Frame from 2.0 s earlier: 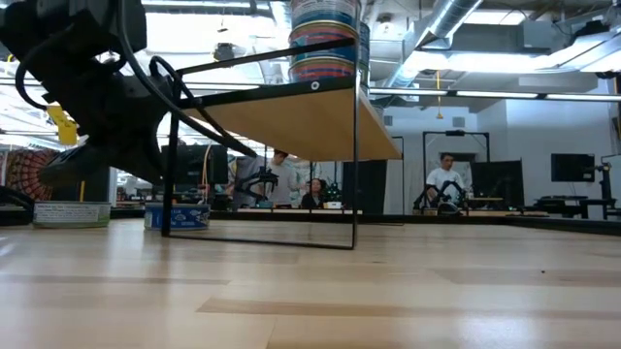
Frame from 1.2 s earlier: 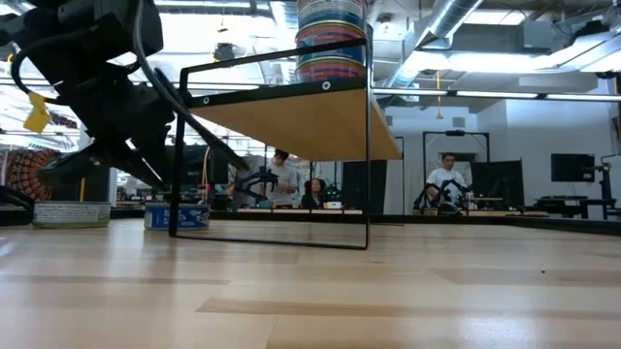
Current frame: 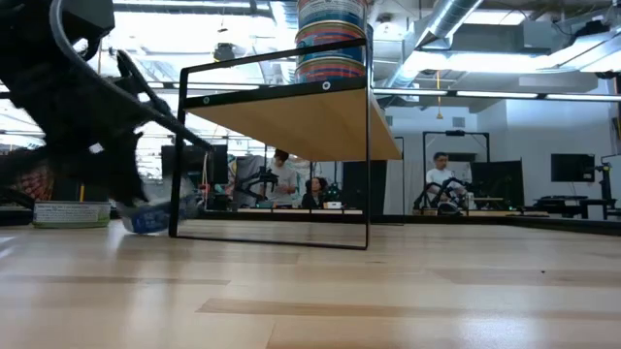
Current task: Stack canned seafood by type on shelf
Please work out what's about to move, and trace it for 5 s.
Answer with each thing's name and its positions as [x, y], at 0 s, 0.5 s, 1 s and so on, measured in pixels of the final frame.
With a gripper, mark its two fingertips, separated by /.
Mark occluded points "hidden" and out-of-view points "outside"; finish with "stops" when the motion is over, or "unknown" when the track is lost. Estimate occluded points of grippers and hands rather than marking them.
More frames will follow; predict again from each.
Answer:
blue tuna can: [155, 206] [135, 196] [135, 196] [135, 196] [135, 196] [107, 195] [67, 190] [44, 126] [34, 8] hidden hidden
robot's left gripper: [143, 206]/[136, 210] [80, 225]/[69, 229] [93, 149]/[83, 149] [145, 138]/[110, 148] [157, 157]/[119, 162] [154, 179]/[113, 184] [117, 184]/[93, 186] [83, 157]/[50, 152] outside outside outside

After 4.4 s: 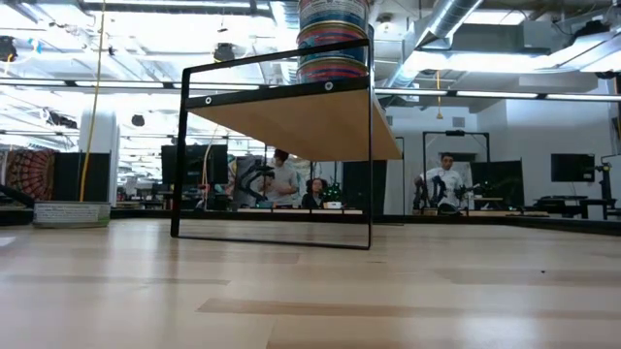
robot's right gripper: outside outside outside outside outside outside outside outside outside outside/[361, 14] [355, 7]/[360, 30]

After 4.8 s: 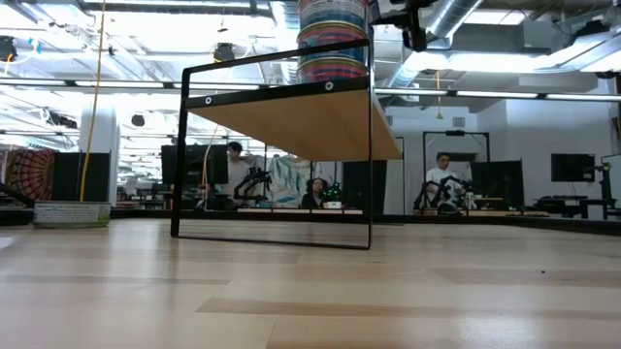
blue tuna can: [355, 10] [358, 12] [361, 14] [362, 14] [363, 14] [364, 12] [365, 11] [364, 13] [362, 13] [360, 15] [376, 35]
robot's right gripper: [355, 6]/[360, 27] [358, 8]/[366, 39] outside/[365, 28] [363, 2]/[372, 35] [364, 5]/[374, 38] outside/[374, 33] outside/[372, 29] outside/[375, 33] outside/[375, 29] outside/[378, 33] outside/[376, 28]

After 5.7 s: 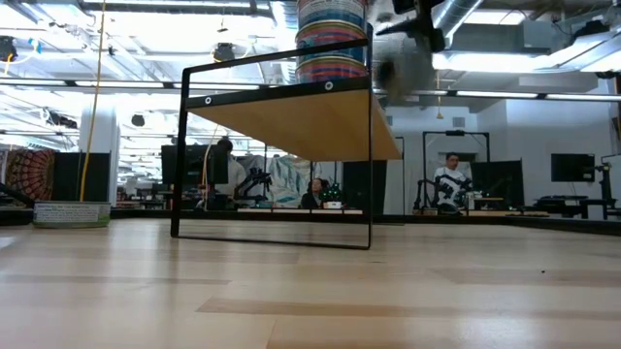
blue tuna can: [404, 70] hidden hidden hidden hidden [476, 230] [467, 229] [478, 209] [497, 203] [514, 202] [524, 202]
robot's left gripper: outside outside outside outside outside outside [161, 1]/outside [160, 2]/outside [159, 1]/outside [160, 3]/outside [167, 12]/outside
robot's right gripper: [365, 3]/[375, 36] [528, 42]/[530, 74] outside outside outside [520, 202]/[518, 198] [499, 194]/[502, 195] [513, 219]/[517, 219] [551, 230]/[553, 228] [559, 123]/[538, 131] [542, 144]/[482, 148]

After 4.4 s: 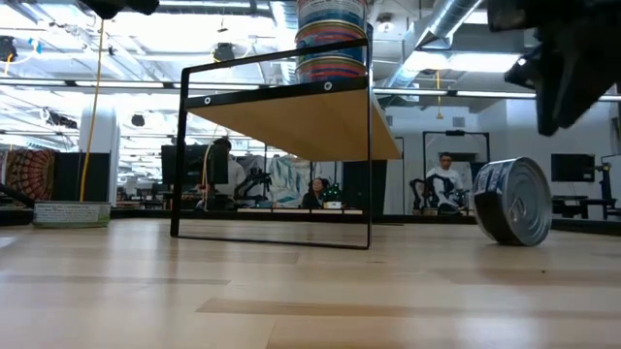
blue tuna can: [512, 202] [522, 202] [529, 200] [532, 184] [502, 98] [444, 21] [349, 2] [352, 10] [350, 17] stops
robot's left gripper: [160, 2]/outside [168, 10]/outside [162, 20]/outside [154, 26]/outside [156, 25]/outside [161, 24]/outside [157, 25]/outside [140, 22]/outside [139, 22]/outside [137, 30]/outside [92, 90]/[26, 63]
robot's right gripper: [556, 136]/[541, 142] [534, 138]/[485, 147] [550, 188]/[491, 182] [545, 178]/[518, 178] [512, 91]/[499, 104] outside/[429, 11] outside [355, 10]/[362, 30] [356, 4]/[365, 36] [367, 6]/[378, 37] [425, 6]/[430, 39]

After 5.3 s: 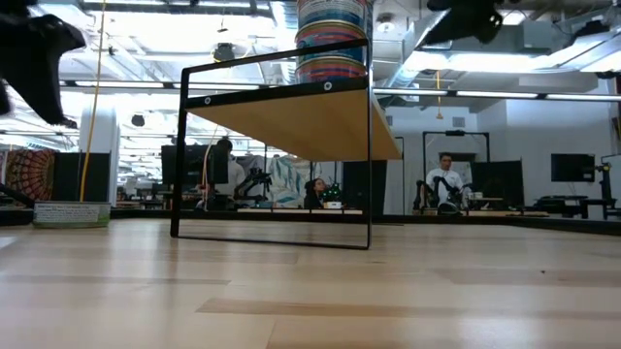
green and white can: [72, 214] [72, 214] [72, 214] [71, 211] [65, 200] [63, 200] [62, 199] [38, 194] stops
robot's left gripper: [62, 117]/[9, 106] [62, 160]/[47, 180] [89, 157]/[74, 182] [79, 176]/[69, 200] [69, 185]/[53, 208] [64, 186]/[50, 208] [54, 197]/[35, 213] [17, 215]/outside outside [47, 173]/outside [79, 157]/[20, 167]
robot's right gripper: [432, 15]/[427, 47] outside outside outside outside outside outside outside outside outside outside

